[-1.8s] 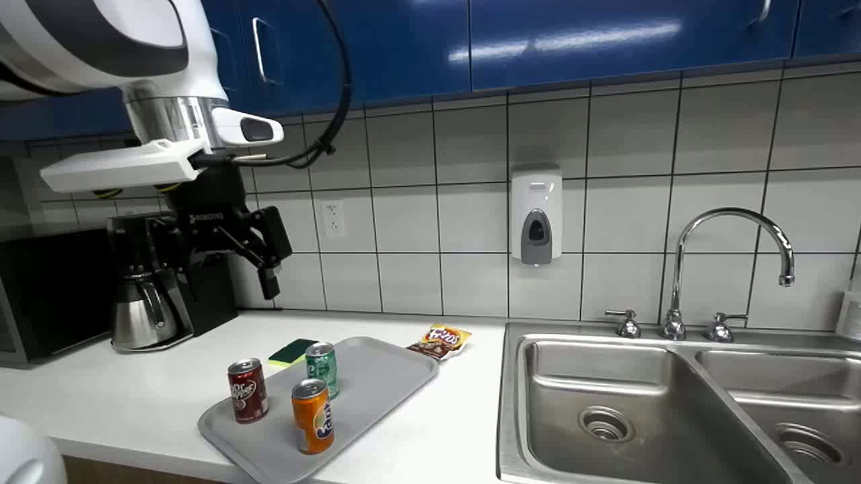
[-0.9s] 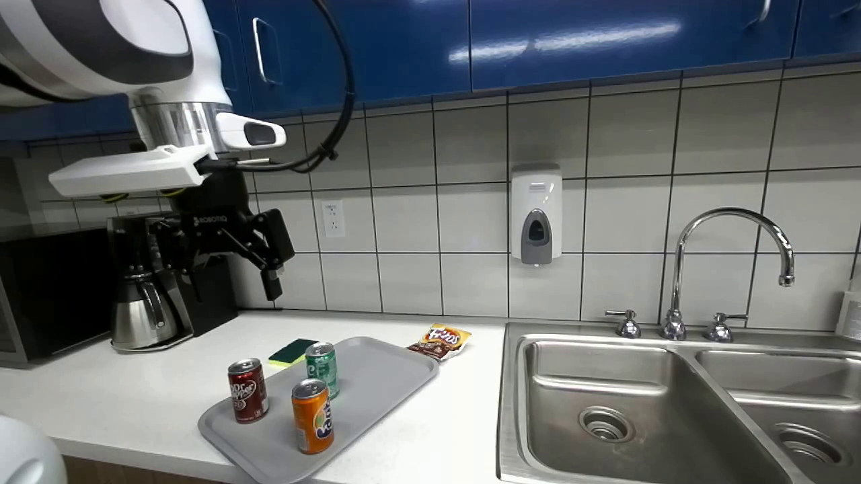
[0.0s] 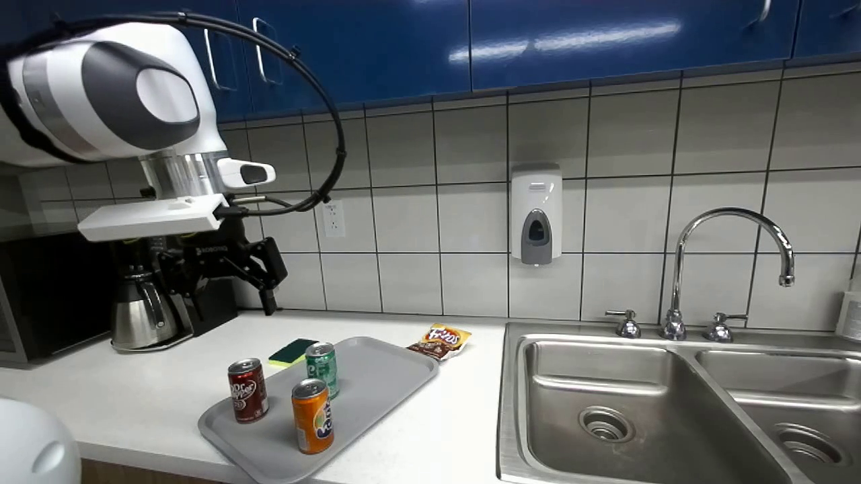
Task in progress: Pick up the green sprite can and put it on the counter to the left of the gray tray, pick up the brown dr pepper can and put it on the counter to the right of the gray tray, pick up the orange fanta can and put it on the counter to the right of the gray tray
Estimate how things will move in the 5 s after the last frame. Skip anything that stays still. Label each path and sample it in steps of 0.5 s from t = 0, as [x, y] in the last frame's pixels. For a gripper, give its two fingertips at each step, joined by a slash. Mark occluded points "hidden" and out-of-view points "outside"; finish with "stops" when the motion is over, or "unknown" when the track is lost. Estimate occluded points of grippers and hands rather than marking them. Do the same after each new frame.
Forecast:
gripper: [272, 310]/[211, 318] [258, 325]/[200, 334] [253, 331]/[199, 339] [254, 331]/[201, 338] [254, 335]/[200, 342] [256, 336]/[204, 342] [257, 346]/[208, 351] [262, 357]/[215, 363] [271, 365]/[227, 371] [273, 371]/[230, 377] [272, 372]/[228, 378]

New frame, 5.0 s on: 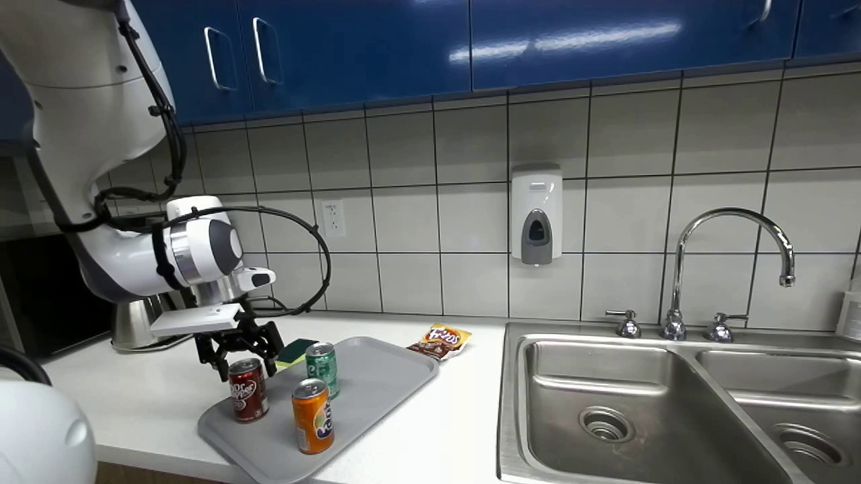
brown Dr Pepper can: [248, 390] [247, 390] [246, 390] [242, 382] [222, 371] [181, 369] [159, 378] [163, 382] stops
gripper: [272, 372]/[228, 378] [270, 375]/[231, 381] [264, 379]/[236, 383] [262, 374]/[234, 378] [249, 357]/[220, 361] [202, 357]/[173, 361] [179, 366]/[153, 369] [182, 372]/[158, 374] [183, 370]/[161, 372] [190, 366]/[158, 368] [193, 354]/[160, 354]

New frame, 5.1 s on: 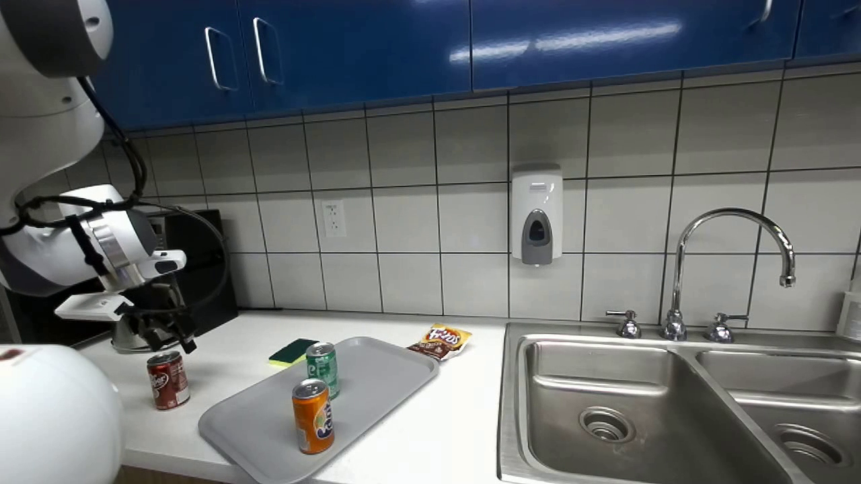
gripper: [192, 349]/[160, 349] [200, 332]/[168, 330] [232, 324]/[202, 321] [259, 319]/[230, 314] [279, 316]/[251, 311] [297, 319]/[269, 313] [316, 324]/[289, 318] [326, 336]/[298, 329] [330, 344]/[303, 337] [334, 354]/[306, 346] [339, 353]/[312, 347]

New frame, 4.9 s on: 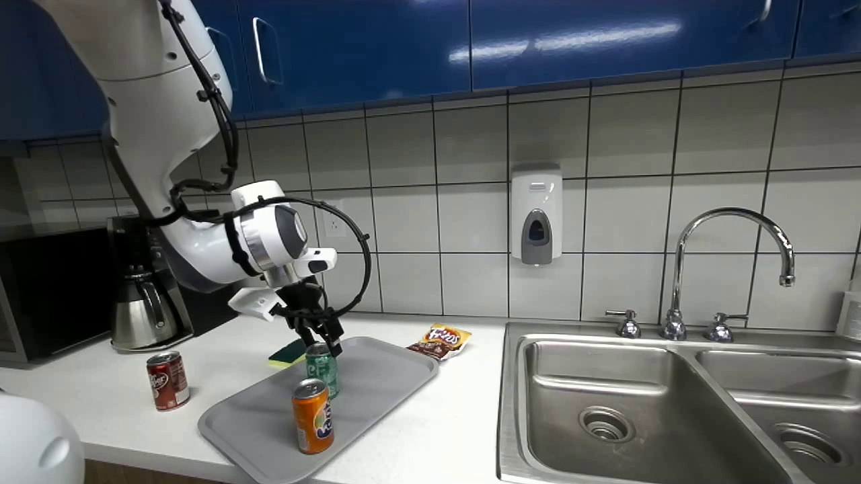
green Sprite can: [321, 371] [321, 371] [321, 371] [321, 371] [322, 370] [328, 365] [343, 358] [364, 354] [386, 355] [407, 356] [423, 359]
gripper: [337, 353]/[310, 346] [339, 357]/[311, 351] [338, 364]/[311, 357] [336, 367]/[318, 362] [336, 367]/[318, 362] [341, 361]/[323, 356] [357, 352]/[339, 346] [377, 350]/[359, 343] [399, 350]/[382, 342] [420, 352]/[404, 342] [438, 358]/[423, 348]

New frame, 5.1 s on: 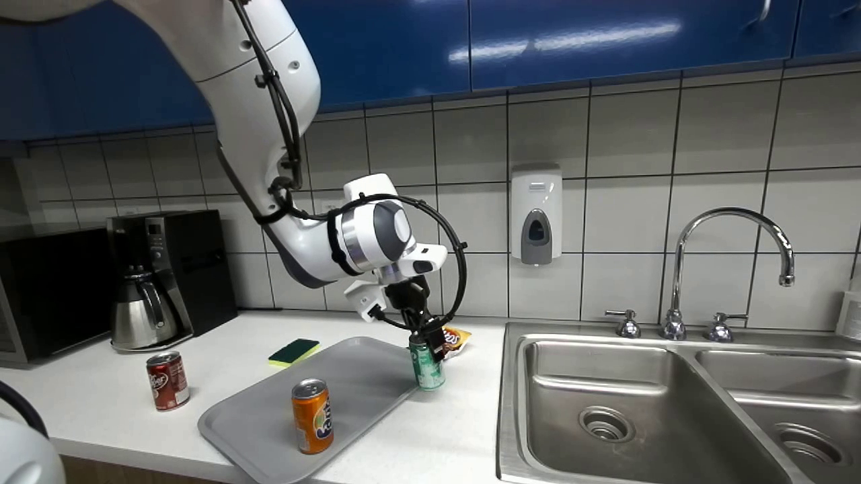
green Sprite can: [426, 360] [434, 367] [443, 377] stops
gripper: [440, 360]/[425, 349] [448, 366]/[433, 356] [456, 374]/[442, 362] [462, 370]/[442, 352] [460, 357]/[440, 339] [429, 340]/[409, 325] [377, 340]/[356, 327] [342, 351]/[319, 336] [337, 362]/[308, 348] [343, 360]/[306, 352] [340, 367]/[299, 362]

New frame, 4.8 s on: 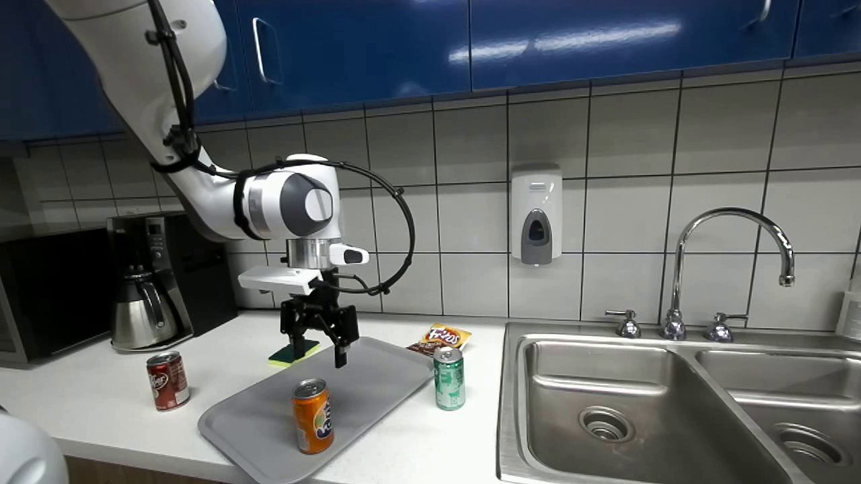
orange Fanta can: [312, 415] [312, 415] [312, 415] [312, 415] [312, 415] [312, 415] [312, 415] [312, 415] [313, 415] [315, 410] [318, 395]
gripper: [341, 365]/[301, 358] [340, 371]/[297, 368] [338, 379]/[293, 379] [336, 388]/[290, 387] [332, 402]/[286, 401] [332, 405]/[285, 404] [332, 405]/[285, 404] [333, 405]/[287, 404] [330, 409]/[293, 408] [328, 409]/[297, 408] [332, 389]/[302, 388]

